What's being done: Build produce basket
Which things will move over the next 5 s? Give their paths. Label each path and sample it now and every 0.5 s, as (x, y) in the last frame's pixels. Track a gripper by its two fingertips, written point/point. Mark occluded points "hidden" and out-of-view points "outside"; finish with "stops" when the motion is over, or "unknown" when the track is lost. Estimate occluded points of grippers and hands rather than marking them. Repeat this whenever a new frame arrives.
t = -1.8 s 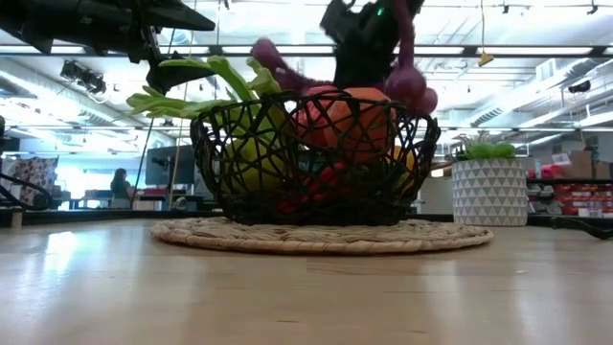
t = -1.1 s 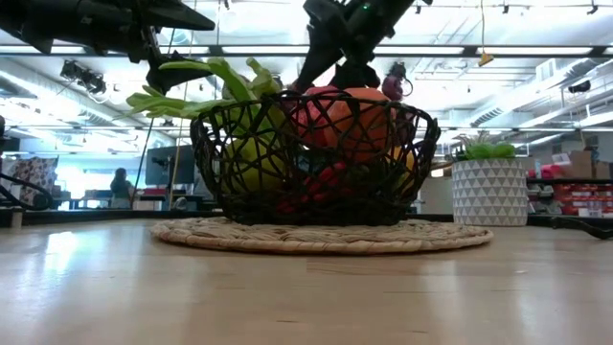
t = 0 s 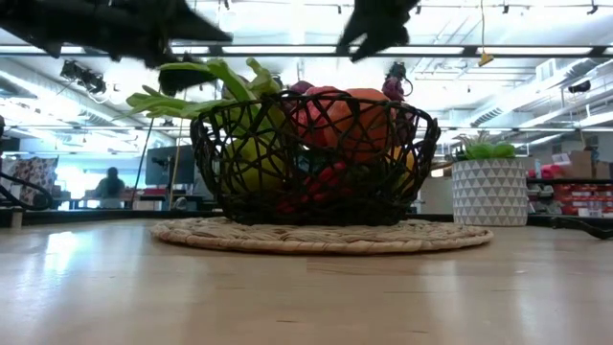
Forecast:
robot's left gripper: (229, 79)/(231, 45) (230, 85)/(242, 63) (237, 116)/(241, 95) (234, 144)/(239, 125) (233, 152)/(237, 135) (238, 144)/(243, 125) (245, 139)/(249, 120) (247, 136)/(254, 110) (257, 81)/(259, 51) (258, 66)/(259, 35) (263, 41)/(261, 9)
robot's right gripper: (341, 49)/(353, 62) (342, 65)/(354, 73) (349, 78)/(361, 90) (347, 129)/(361, 143) (338, 155)/(351, 165) (346, 172)/(355, 176) (343, 178)/(348, 184) (339, 177)/(346, 181) (351, 193)/(360, 198) (340, 205)/(347, 208) (338, 219)/(343, 220)

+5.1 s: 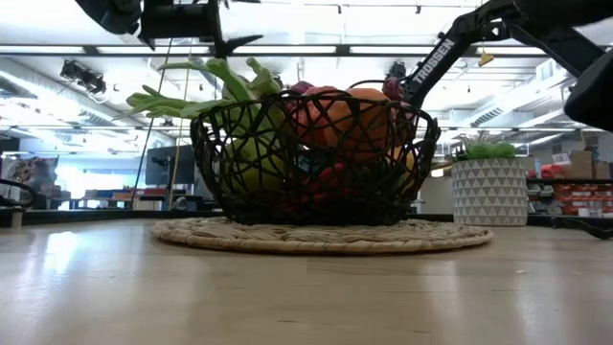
long dark eggplant: hidden hidden hidden (343, 54) (333, 39) (332, 58) (331, 77) (331, 85) stops
robot's left gripper: (264, 36)/(261, 4) (267, 27)/outside (269, 26)/outside (259, 46)/(263, 18) (260, 39)/(262, 10) (269, 26)/outside (271, 24)/outside (275, 20)/outside (274, 30)/outside (274, 37)/(277, 5) (275, 42)/(278, 10)
robot's right gripper: (339, 220)/(343, 221) (347, 211)/(351, 213) (371, 137)/(374, 141) (371, 62)/(372, 74) (358, 45)/(364, 59) (373, 36)/(377, 52) (370, 28)/(378, 57) (368, 71)/(384, 88) (356, 144)/(370, 160) (365, 186)/(374, 199) (354, 202)/(362, 210)

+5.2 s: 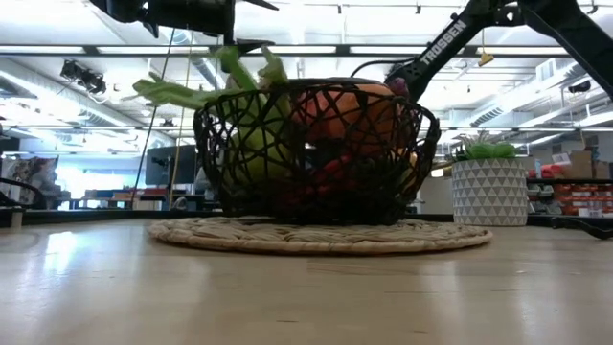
carrot with green leaves: hidden hidden (374, 206) (378, 206) (379, 206) (377, 205) (375, 184) (376, 133) (362, 57) (332, 40) (321, 38)
robot's left gripper: (275, 42)/(278, 10) (276, 41)/(279, 9) (275, 41)/(279, 9) (273, 44)/(277, 12) (276, 40)/(280, 8) (280, 37)/(283, 3) (279, 41)/(283, 7) (277, 44)/(281, 11) (270, 51)/(275, 20) (268, 28)/outside (266, 21)/outside
robot's right gripper: (354, 204)/(362, 211) (359, 206)/(366, 211) (372, 204)/(378, 209) (374, 148)/(377, 151) (366, 181)/(376, 191) (370, 216)/(378, 223) (373, 200)/(378, 205) (376, 115)/(382, 125) (347, 40)/(354, 57) (323, 21)/(331, 44) (304, 35)/(313, 60)

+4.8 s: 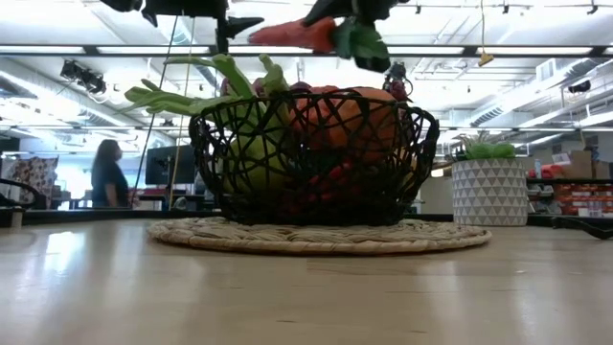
carrot with green leaves: (321, 37) (320, 38) (308, 78) (305, 88) stops
robot's left gripper: (265, 19)/outside (265, 27)/outside (248, 79)/(258, 53) (255, 136)/(268, 113) (238, 167)/(256, 147) (247, 166)/(255, 159) (258, 162)/(268, 154) (252, 182)/(258, 175) (255, 193)/(260, 189) (261, 203)/(266, 199) (271, 200)/(275, 197)
robot's right gripper: (307, 25)/(316, 50) (305, 29)/(316, 55) (300, 20)/(321, 67) (307, 23)/(328, 69) (333, 23)/(355, 66) (345, 18)/(368, 64) (345, 16)/(369, 62) (345, 19)/(369, 63) (347, 13)/(371, 58) (348, 8)/(373, 55) (349, 8)/(372, 55)

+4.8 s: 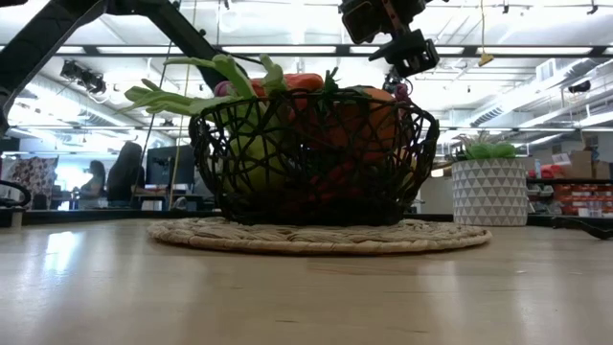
robot's left gripper: (266, 201)/(271, 198) (275, 199)/(279, 197) (275, 198)/(277, 198) (269, 190)/(270, 190) (300, 119)/(307, 115) (284, 91)/(294, 75) (260, 47)/(271, 27) (257, 28)/(267, 5) stops
robot's right gripper: (349, 8)/(373, 55) (349, 8)/(372, 55) (349, 8)/(372, 55) (350, 9)/(371, 54) (363, 23)/(382, 56) (358, 91)/(377, 112) (333, 152)/(359, 177) (326, 184)/(355, 208) (319, 185)/(346, 208) (309, 194)/(336, 218) (312, 197)/(334, 216)

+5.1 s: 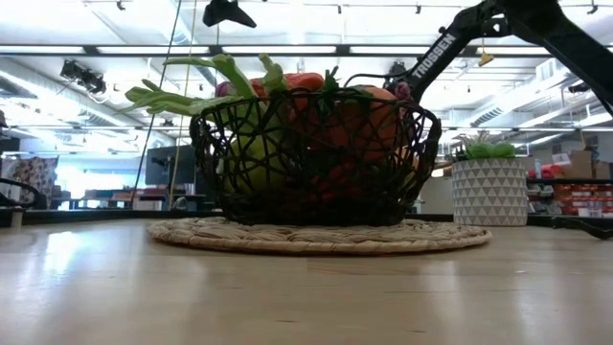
orange bell pepper: hidden hidden hidden (317, 24) (303, 62) (300, 72) stops
robot's left gripper: (256, 27)/(267, 1) (256, 27)/(267, 1) (256, 28)/(267, 3) (259, 26)/(270, 1) (266, 15)/outside (267, 14)/outside (276, 7)/outside (279, 6)/outside outside outside outside
robot's right gripper: (313, 198)/(333, 214) (315, 152)/(331, 172) (315, 40)/(324, 70) outside/(331, 35) (295, 51)/(312, 88) (300, 23)/(319, 74) (340, 41)/(360, 76) (361, 71)/(379, 100) (394, 38)/(411, 68) (425, 18)/(444, 48) (444, 11)/(448, 26)

